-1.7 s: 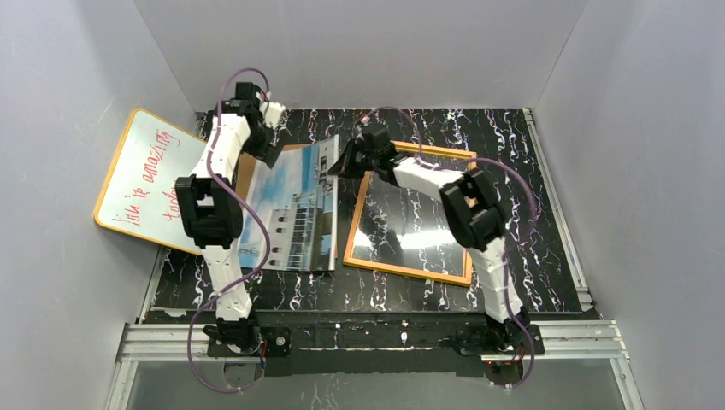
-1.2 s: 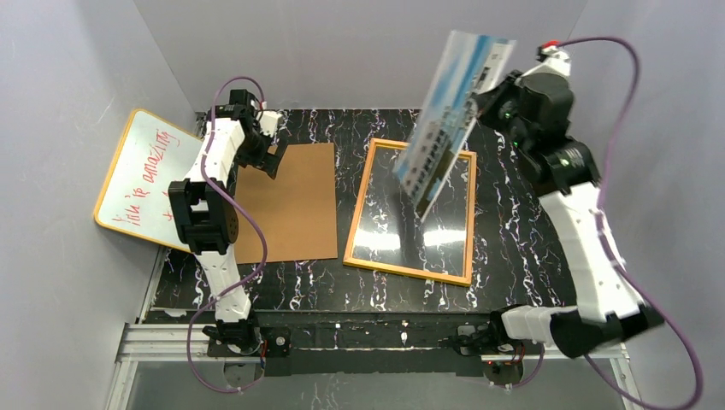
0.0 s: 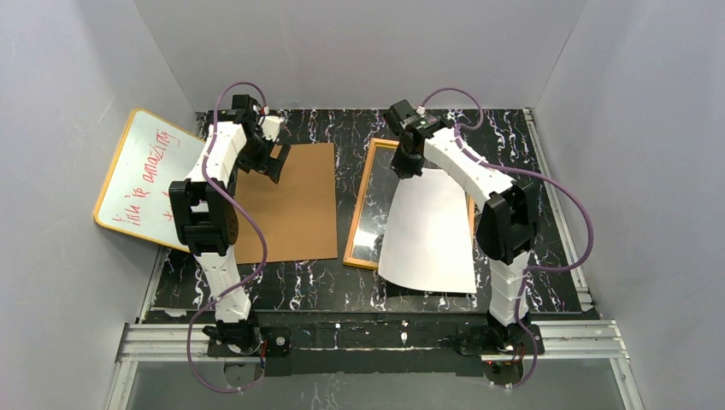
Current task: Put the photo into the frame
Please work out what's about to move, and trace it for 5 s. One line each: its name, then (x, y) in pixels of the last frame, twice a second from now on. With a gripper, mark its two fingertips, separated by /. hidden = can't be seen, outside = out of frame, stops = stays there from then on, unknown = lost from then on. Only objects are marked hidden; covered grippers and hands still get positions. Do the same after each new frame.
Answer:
printed photo with white back: (429, 230) (425, 223) (420, 217) (419, 214) (417, 213) (416, 211) (416, 211) (416, 211) (422, 212) (427, 213) (432, 214)
wooden picture frame: (416, 210) (416, 210) (416, 210) (416, 210) (416, 210) (416, 210) (416, 210) (416, 210) (422, 211) (427, 213) (432, 214)
left gripper: (276, 182)/(288, 146) (276, 184)/(288, 148) (276, 185)/(289, 149) (276, 186)/(289, 149) (276, 186)/(289, 149) (265, 180)/(283, 146) (251, 184)/(268, 158) (241, 192)/(257, 172) (247, 195)/(265, 175) (254, 197)/(275, 176) (261, 188)/(280, 168)
right gripper: (400, 177)/(410, 177) (398, 171)/(409, 172) (397, 165)/(408, 168) (394, 162)/(406, 167) (387, 162)/(403, 169) (368, 157)/(394, 172) (341, 170)/(369, 183) (320, 183)/(348, 193) (331, 188)/(356, 199) (341, 192)/(363, 205) (347, 195)/(365, 209)

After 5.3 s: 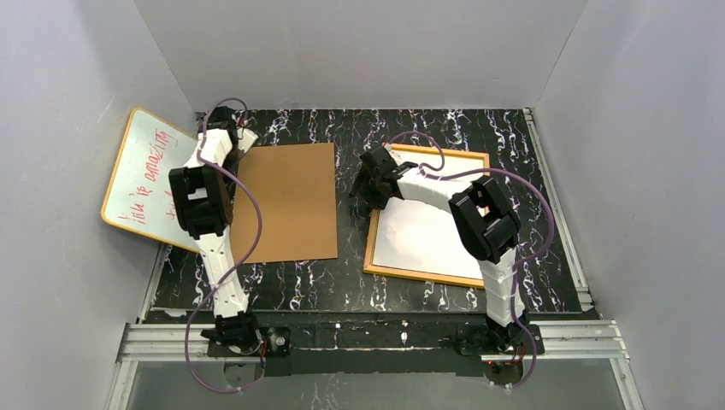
brown backing board: (285, 204) (285, 204) (297, 206) (304, 207) (304, 208) (294, 202) (291, 199) (305, 204) (313, 206) (319, 204) (319, 189)
left gripper: (234, 170)/(244, 156) (242, 178)/(255, 162) (254, 182)/(268, 166) (259, 185)/(274, 169) (259, 185)/(274, 169) (259, 185)/(274, 169) (264, 187)/(278, 170) (280, 196)/(292, 177) (284, 197)/(298, 174) (278, 199)/(297, 174) (266, 205)/(287, 182)
right gripper: (350, 196)/(365, 212) (350, 197)/(366, 211) (349, 198)/(363, 212) (346, 197)/(361, 214) (337, 198)/(360, 211) (326, 185)/(349, 194) (315, 179)/(343, 188) (313, 181)/(341, 185) (326, 186)/(348, 188) (338, 185)/(355, 187) (336, 173)/(352, 177)

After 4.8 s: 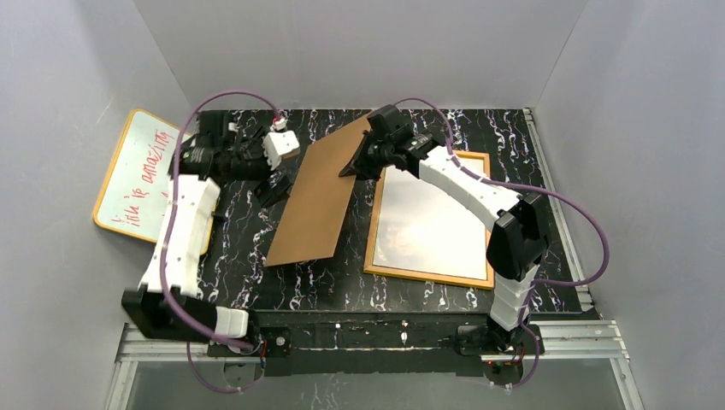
brown backing board: (322, 191) (313, 185) (304, 178) (301, 174) (309, 170) (317, 165) (317, 164) (318, 167) (314, 163) (309, 157) (338, 160)
left gripper: (265, 206)/(289, 181) (268, 203)/(283, 184) (271, 199)/(277, 187) (278, 193)/(278, 185) (285, 182)/(285, 175) (292, 171)/(292, 165) (293, 171)/(293, 164) (294, 173)/(294, 166) (285, 169)/(296, 154) (273, 163)/(297, 138) (280, 143)/(302, 119)
right gripper: (339, 174)/(355, 177) (332, 171)/(348, 177) (325, 168)/(342, 177) (321, 167)/(338, 177) (337, 163)/(346, 179) (355, 160)/(355, 181) (342, 161)/(343, 174) (344, 163)/(346, 173) (342, 163)/(346, 172) (336, 162)/(343, 170) (369, 172)/(376, 180)

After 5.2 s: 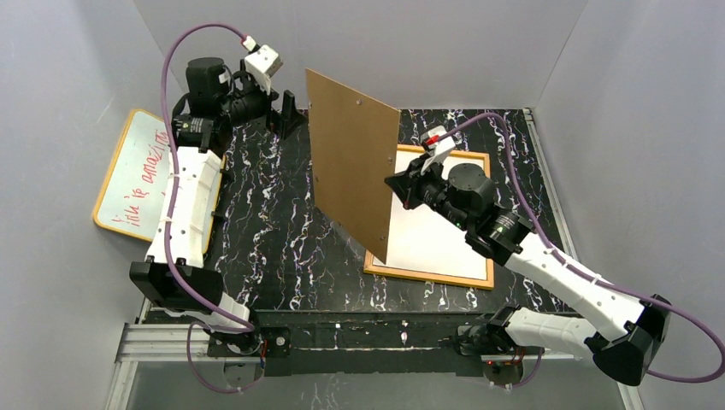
brown backing board: (352, 163) (355, 166) (353, 161) (359, 160) (389, 163) (412, 171) (425, 185) (438, 199) (444, 208) stops
left gripper: (284, 137)/(304, 117) (288, 153)/(302, 136) (288, 159)/(303, 146) (287, 171)/(303, 159) (288, 179)/(303, 169) (301, 185)/(315, 175) (331, 187)/(342, 175) (360, 188)/(368, 176) (377, 189)/(384, 177) stops
right gripper: (384, 179)/(392, 187) (385, 181)/(393, 188) (383, 173)/(391, 180) (390, 163)/(397, 170) (424, 157)/(433, 163) (452, 159)/(462, 166) (464, 172)/(474, 179) (476, 184)/(485, 191) (482, 192)/(491, 198) stops

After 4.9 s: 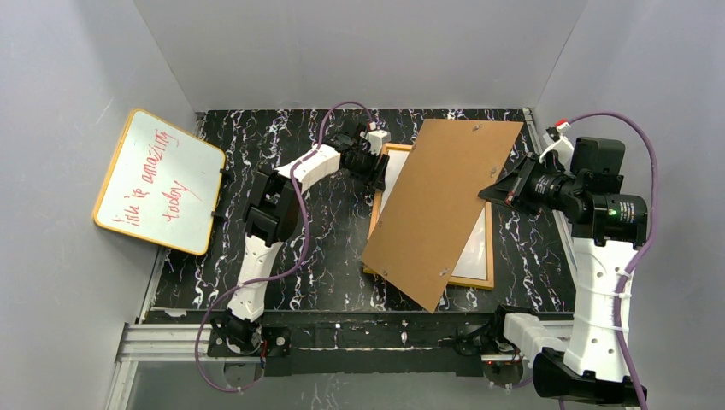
printed photo with white back: (432, 214) (432, 214) (431, 214) (391, 214) (353, 213) stops
wooden picture frame: (432, 214) (432, 214) (431, 214) (391, 214) (353, 213) stops
brown backing board: (441, 211) (438, 212) (438, 213) (420, 213) (395, 199) (367, 204) (355, 206) (351, 206) stops
left gripper: (378, 190)/(385, 180) (378, 190)/(385, 180) (377, 190)/(385, 181) (339, 185)/(346, 176) (301, 186)/(309, 178) (280, 188)/(288, 181) (271, 209)/(279, 200) (269, 216)/(276, 208) (274, 220)/(281, 211) (277, 221)/(284, 212) (280, 223)/(287, 213)
right gripper: (478, 194)/(487, 200) (477, 195)/(486, 202) (476, 195)/(485, 202) (464, 194)/(474, 201) (440, 178)/(450, 185) (414, 180)/(425, 185) (401, 180)/(414, 185) stops

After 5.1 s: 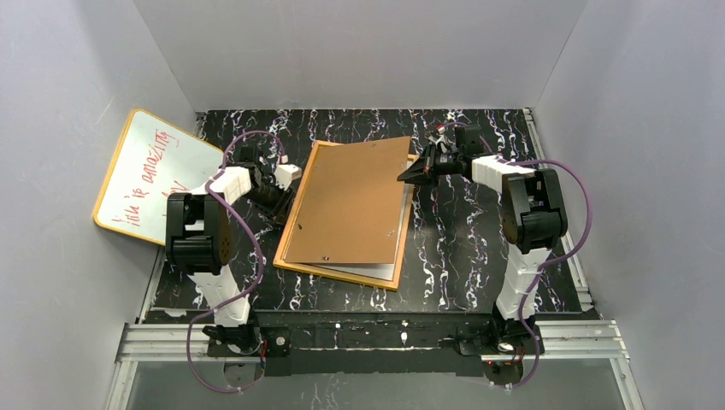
left gripper: (281, 224)/(288, 214) (283, 225)/(290, 215) (283, 226)/(290, 216) (280, 227)/(287, 219) (274, 225)/(280, 220) (280, 233)/(286, 227) (285, 243)/(290, 238) (288, 246)/(293, 241) stops
right gripper: (398, 179)/(410, 183) (396, 178)/(410, 183) (392, 177)/(407, 182) (375, 169)/(403, 180) (379, 173)/(409, 183) (372, 169)/(399, 179) (323, 211)/(342, 215) (311, 217)/(323, 219) (307, 224)/(318, 226) (303, 231)/(314, 232) (300, 233)/(309, 234)

